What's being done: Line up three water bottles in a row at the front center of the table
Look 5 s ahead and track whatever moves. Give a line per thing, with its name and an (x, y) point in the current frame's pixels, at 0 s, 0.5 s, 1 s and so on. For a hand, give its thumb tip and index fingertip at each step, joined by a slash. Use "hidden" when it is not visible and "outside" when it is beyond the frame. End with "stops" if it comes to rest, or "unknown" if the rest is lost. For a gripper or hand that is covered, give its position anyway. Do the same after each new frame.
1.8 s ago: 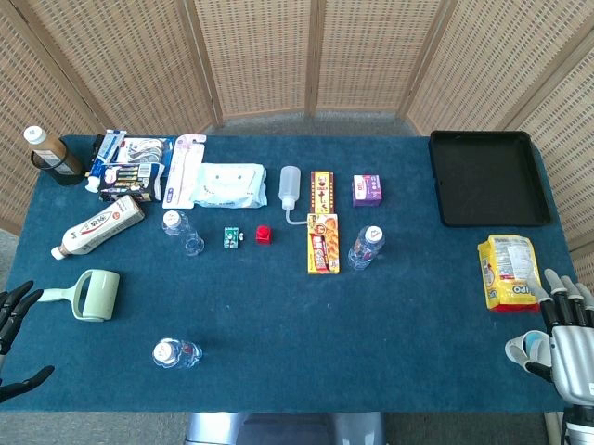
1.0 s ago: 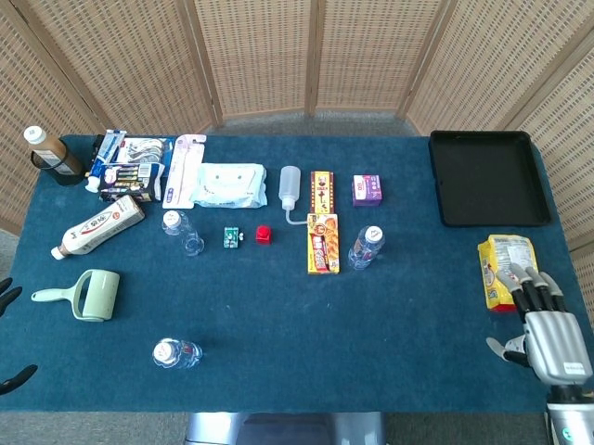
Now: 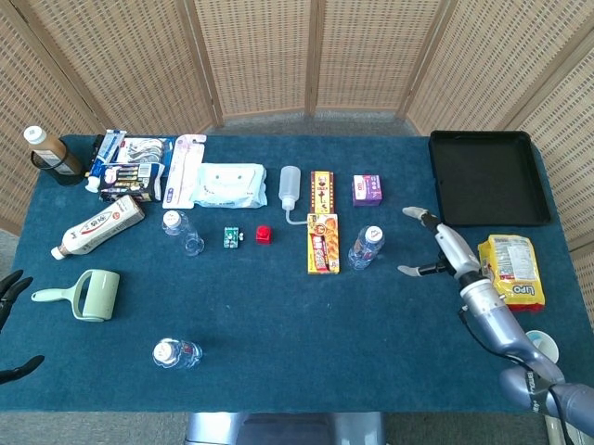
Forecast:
clear water bottle: (366, 248) (366, 248) (366, 248) (373, 262) (375, 278) (370, 296) (367, 301) (343, 303) (345, 312) (345, 316) (345, 317)
left robot hand: (44, 357)/(32, 278) (48, 352)/(38, 275) (46, 347)/(32, 269) (48, 349)/(35, 271) (50, 351)/(38, 272) (51, 352)/(41, 274) (53, 353)/(44, 275) (54, 354)/(46, 275) (52, 353)/(44, 275) (54, 354)/(47, 276) (51, 355)/(41, 276)
right robot hand: (398, 268)/(403, 210) (377, 267)/(381, 215) (356, 265)/(356, 221) (358, 276)/(359, 246) (357, 292)/(359, 270) (351, 312)/(354, 290) (346, 318)/(349, 296) (324, 322)/(326, 300) (326, 329)/(319, 297) (336, 331)/(325, 286) (367, 329)/(353, 275)

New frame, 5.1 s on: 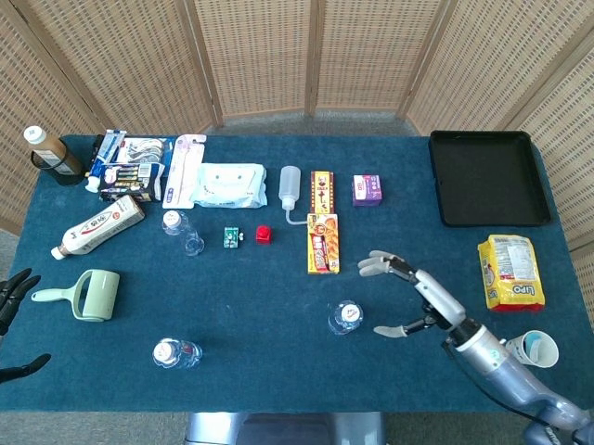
clear water bottle: (177, 353) (177, 353) (177, 353) (177, 353) (181, 344) (183, 334) (216, 316) (259, 316) (276, 314) (282, 317) (283, 317)
left robot hand: (50, 355)/(40, 276) (71, 363)/(71, 286) (97, 375)/(108, 301) (147, 388)/(161, 320) (181, 366)/(192, 317) (194, 348)/(199, 322) (226, 331)/(235, 306) (265, 333)/(277, 310) (280, 332)/(291, 310) (286, 336)/(301, 308) (282, 336)/(298, 289)
right robot hand: (374, 329)/(360, 273) (432, 315)/(428, 261) (483, 337)/(488, 282) (483, 340)/(488, 284) (484, 340)/(492, 282) (484, 340)/(491, 283) (482, 340)/(488, 283) stops

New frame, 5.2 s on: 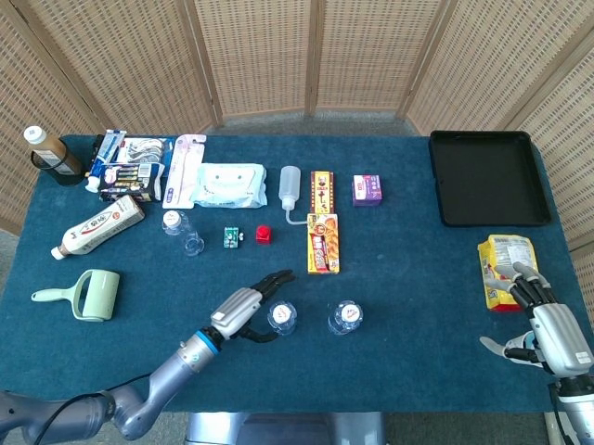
clear water bottle: (184, 233) (184, 233) (184, 233) (184, 233) (184, 233) (183, 232) (183, 229) (189, 248) (209, 296) (229, 312) (236, 316)
left robot hand: (278, 335)/(294, 277) (233, 335)/(249, 270) (182, 315)/(185, 242) (148, 276)/(135, 204) (159, 253)/(140, 190) (184, 248)/(173, 192) (184, 235)/(185, 202) (190, 257)/(197, 223) (208, 310)/(227, 279) (225, 327)/(248, 299) (232, 331)/(255, 298)
right robot hand: (480, 338)/(484, 281) (471, 342)/(473, 286) (463, 346)/(462, 289) (457, 348)/(454, 292) (459, 347)/(455, 292) (461, 346)/(457, 291) (463, 345)/(460, 289) (462, 347)/(459, 290) (462, 347)/(459, 291) (465, 345)/(463, 290) (466, 345)/(464, 289)

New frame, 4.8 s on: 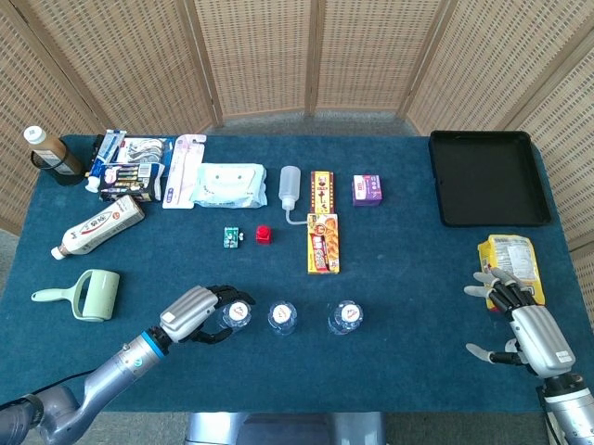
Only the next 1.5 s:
left robot hand: (232, 330)/(255, 302) (232, 334)/(255, 292) (226, 336)/(248, 282) (216, 336)/(239, 276)

